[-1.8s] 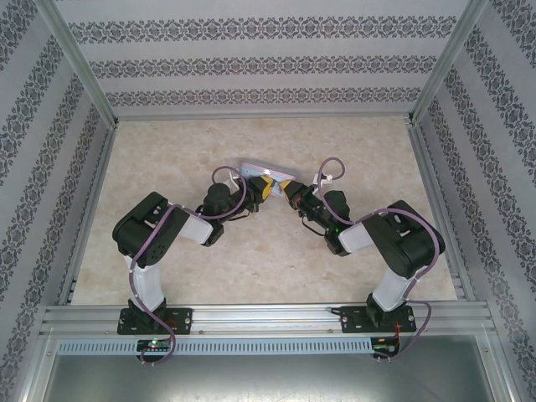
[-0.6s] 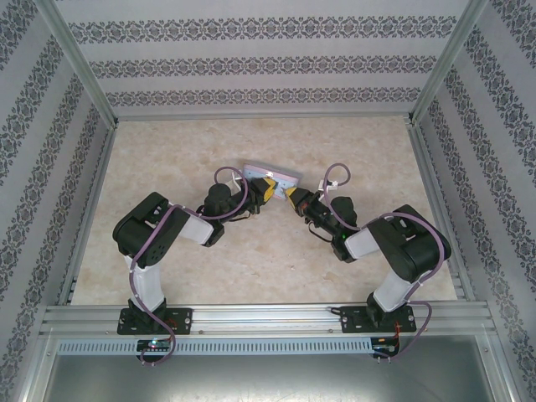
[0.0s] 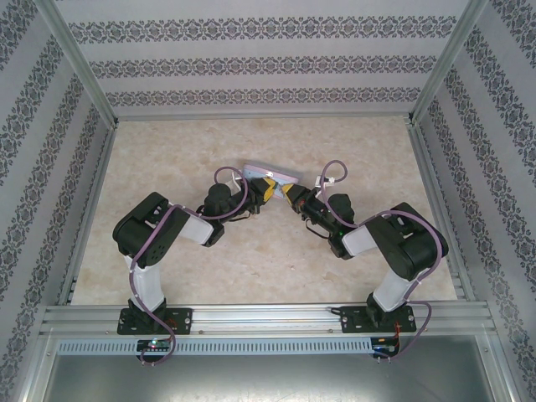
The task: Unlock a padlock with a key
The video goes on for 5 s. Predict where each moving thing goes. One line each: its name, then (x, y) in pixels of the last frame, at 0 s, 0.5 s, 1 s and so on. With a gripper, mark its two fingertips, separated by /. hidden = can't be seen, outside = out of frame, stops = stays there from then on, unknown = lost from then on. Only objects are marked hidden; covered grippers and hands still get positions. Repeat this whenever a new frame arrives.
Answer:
small padlock: (275, 183) (275, 183) (275, 184) (276, 184) (277, 191) stops
small key: (281, 187) (281, 187) (282, 189) (283, 192) (283, 201) (285, 206) (286, 206) (285, 201) (282, 199) stops
robot's left gripper: (275, 183)/(275, 182) (275, 183)/(275, 182) (275, 183)/(275, 182) (276, 184)/(276, 183) (279, 191)/(279, 190) stops
robot's right gripper: (283, 186)/(283, 186) (283, 186)/(283, 186) (281, 187)/(281, 188) (286, 192)/(286, 192) (284, 201)/(284, 201) (288, 205)/(288, 206) (288, 205)/(288, 205) (286, 199)/(287, 199) (283, 199)/(284, 199) (283, 199)/(283, 199) (286, 195)/(286, 195)

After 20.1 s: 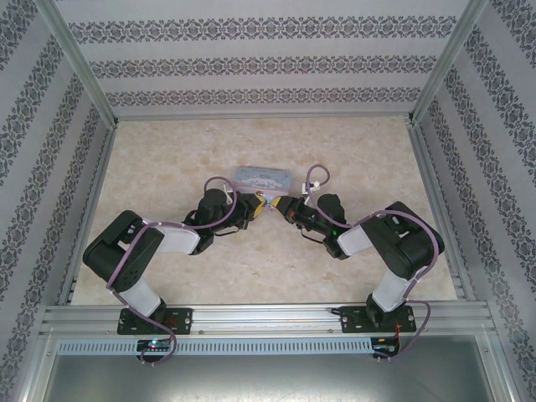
small padlock: (264, 200) (264, 199) (263, 196) (262, 193) (261, 190) (262, 188) stops
small key: (270, 202) (270, 201) (269, 197) (268, 194) (268, 191) (270, 189) (271, 188) (271, 187) stops
robot's left gripper: (265, 201)/(265, 200) (265, 201)/(265, 200) (264, 197)/(264, 196) (264, 194)/(264, 193) (263, 190)/(263, 189) stops
robot's right gripper: (272, 200)/(272, 201) (271, 199)/(271, 199) (271, 196)/(271, 196) (271, 192)/(271, 192) (269, 189)/(269, 189) (270, 187)/(271, 187) (273, 186)/(273, 186) (274, 186)/(274, 186) (274, 185)/(274, 185) (273, 182)/(273, 183) (272, 180)/(272, 180)

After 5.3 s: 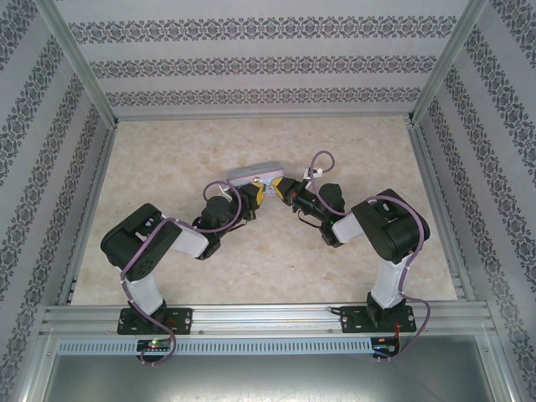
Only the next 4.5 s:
blue and pink tin box: (256, 182) (256, 182) (255, 181) (253, 179) (254, 179) (259, 180) (267, 181) (271, 182) stops
small padlock: (262, 185) (262, 185) (261, 186) (259, 187) (260, 190) (262, 194) (266, 197) hidden hidden hidden
small key: (270, 183) (269, 184) (267, 185) (265, 186) (265, 190) (265, 195) hidden hidden hidden hidden
robot's left gripper: (264, 186)/(264, 185) (263, 186)/(263, 185) (264, 187)/(263, 186) (263, 187)/(262, 186) (260, 192)/(260, 191) (268, 197)/(268, 197) (272, 202)/(272, 201) stops
robot's right gripper: (272, 180)/(272, 180) (271, 181)/(271, 181) (270, 182)/(270, 182) (266, 182)/(266, 182) (262, 187)/(262, 187) (265, 192)/(267, 201) (271, 208)/(274, 218) (279, 208)/(286, 214) (278, 212)/(290, 208) (273, 221)/(283, 213)

